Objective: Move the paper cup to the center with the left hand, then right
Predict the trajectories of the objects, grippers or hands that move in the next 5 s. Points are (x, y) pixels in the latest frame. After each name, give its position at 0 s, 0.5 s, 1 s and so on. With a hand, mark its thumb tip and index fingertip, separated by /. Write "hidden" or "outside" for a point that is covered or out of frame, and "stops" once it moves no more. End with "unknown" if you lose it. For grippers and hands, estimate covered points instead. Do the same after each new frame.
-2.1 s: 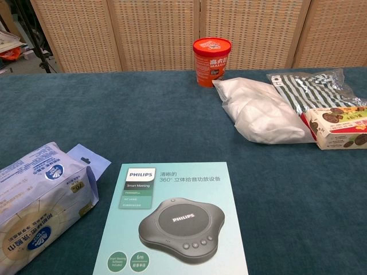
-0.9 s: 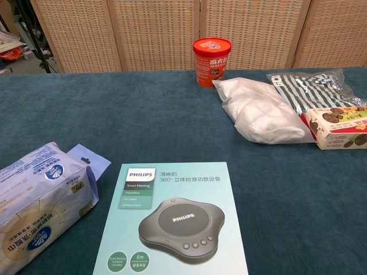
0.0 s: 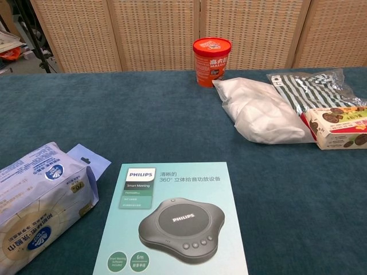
white paper cup: hidden hidden hidden hidden hidden hidden hidden (37, 106) (117, 97) (173, 108) (188, 117)
left robot hand: outside outside outside outside outside outside outside outside (104, 98)/(124, 74) (161, 109)/(181, 85) (168, 114)/(190, 87)

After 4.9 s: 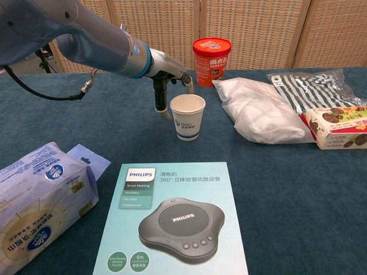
left robot hand: (170, 119)/(191, 92) (162, 97)/(185, 64) (93, 52)/(122, 6) outside outside outside outside outside outside outside outside
right robot hand: outside outside outside outside outside (231, 130)/(198, 73) (174, 133)/(147, 84) (171, 131)/(148, 89) (191, 125)/(168, 84) (197, 125)/(173, 84) (202, 128)/(182, 92)

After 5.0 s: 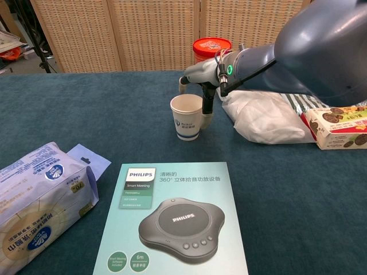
white paper cup: (188, 117) (188, 117) (188, 117) (189, 119) (198, 110) (229, 80) (294, 61) (349, 61) (366, 73) hidden hidden
right robot hand: (202, 128)/(182, 92) (202, 128)/(184, 95) (198, 125)/(185, 95) (198, 124)/(186, 96) (207, 116)/(195, 88) (239, 86)/(225, 58) (303, 67)/(293, 38) (353, 63)/(345, 34) outside outside outside

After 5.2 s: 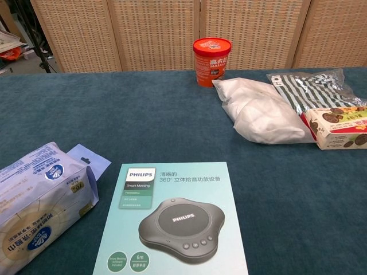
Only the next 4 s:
right robot hand: outside outside outside outside outside outside (357, 73)/(336, 25) (343, 56)/(352, 46) outside

